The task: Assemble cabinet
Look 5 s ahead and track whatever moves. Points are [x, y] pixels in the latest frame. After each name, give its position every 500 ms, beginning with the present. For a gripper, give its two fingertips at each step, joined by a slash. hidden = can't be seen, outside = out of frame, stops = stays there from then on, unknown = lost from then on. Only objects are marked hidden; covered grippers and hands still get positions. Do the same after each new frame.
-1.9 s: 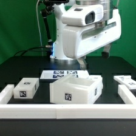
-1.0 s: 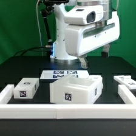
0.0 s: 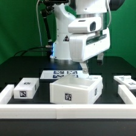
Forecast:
white cabinet body: [76, 90] [76, 90] [76, 90] [76, 90] [77, 90] [77, 90] [79, 91] [83, 93] [92, 95] [103, 96] [105, 96]
gripper: [87, 72]/[99, 66] [88, 81]/[99, 74] [88, 87]/[99, 79] [90, 87]/[97, 82] [93, 85]/[94, 84] [93, 85]/[94, 84] [94, 85]/[94, 85] [94, 86]/[94, 85] [100, 88]/[100, 87] [110, 88]/[110, 87] [110, 87]/[110, 87]

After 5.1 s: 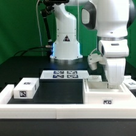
white cabinet door: [127, 82] [127, 82] [127, 82] [127, 82] [127, 82] [127, 82] [127, 82] [127, 82] [127, 82] [127, 82] [125, 76]
gripper: [111, 89]/[110, 86] [113, 89]/[109, 80] [114, 74]/[110, 67] [121, 74]/[115, 67] [121, 76]/[114, 70] [131, 75]/[121, 70] [132, 75]/[121, 71] [131, 81]/[121, 75] [129, 81]/[123, 77] [126, 79]/[125, 79] [125, 75]/[124, 74]

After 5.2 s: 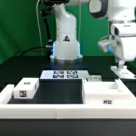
white cabinet door: [123, 72] [110, 70] [106, 73] [107, 73] [108, 74] [108, 75] [109, 77] [111, 80] [112, 84] [114, 86] [114, 87]
gripper: [121, 69]/[121, 69] [107, 66]/[107, 65] [104, 69]/[103, 68] [103, 69]/[103, 69] [104, 70]/[104, 69] [106, 71]/[106, 70] [106, 72]/[105, 72] [107, 76]/[107, 75] [109, 81]/[108, 80] [110, 83]/[110, 82] [110, 83]/[110, 82]

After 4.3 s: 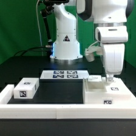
white cabinet door: [95, 82] [95, 82] [95, 82] [95, 82] [95, 82] [95, 82] [95, 82] [95, 82] [95, 82] [95, 81] [93, 74]
gripper: [109, 82]/[109, 82] [110, 83]/[110, 82] [111, 82]/[109, 78] [108, 71]/[106, 67] [100, 67]/[100, 64] [99, 71]/[100, 67] [97, 76]/[98, 71] [96, 82]/[97, 77] [96, 80]/[96, 79] [96, 78]/[96, 78] [96, 71]/[96, 70]

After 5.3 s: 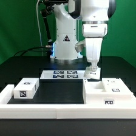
white cabinet door: [92, 73] [92, 73] [92, 74] [93, 75] [93, 76] [93, 76] [94, 76] [94, 76] [94, 77] [95, 80] [95, 82]
gripper: [94, 70]/[94, 70] [95, 70]/[95, 69] [94, 71]/[94, 70] [95, 72]/[95, 72] [95, 73]/[95, 72] [95, 73]/[95, 72] [96, 73]/[96, 72] [95, 72]/[95, 72] [94, 74]/[94, 74] [95, 76]/[95, 76] [96, 79]/[96, 78]

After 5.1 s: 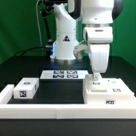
white cabinet door: [95, 82] [96, 85] [98, 87] stops
gripper: [96, 79]/[96, 78] [97, 82]/[97, 81] [98, 85]/[98, 84] [96, 85]/[95, 81] [88, 73]/[95, 68] [89, 69]/[99, 66] [89, 69]/[109, 67] [91, 71]/[114, 69] [87, 79]/[111, 77] [89, 87]/[113, 84] [88, 89]/[111, 87]

